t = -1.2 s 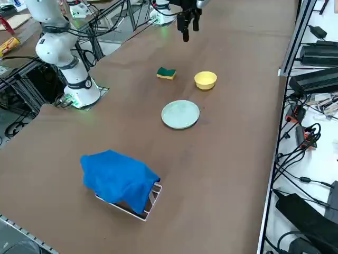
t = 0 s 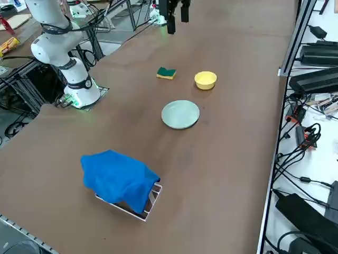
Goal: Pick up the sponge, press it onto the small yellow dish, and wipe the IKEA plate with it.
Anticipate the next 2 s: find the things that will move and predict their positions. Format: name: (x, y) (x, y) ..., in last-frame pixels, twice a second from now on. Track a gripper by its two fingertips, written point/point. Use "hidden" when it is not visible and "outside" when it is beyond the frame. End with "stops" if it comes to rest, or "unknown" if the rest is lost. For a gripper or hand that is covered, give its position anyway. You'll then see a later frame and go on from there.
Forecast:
gripper: (171, 33)/(185, 23) (165, 27)/(179, 16) (163, 27)/(176, 16) (163, 28)/(176, 17) (163, 30)/(176, 20)

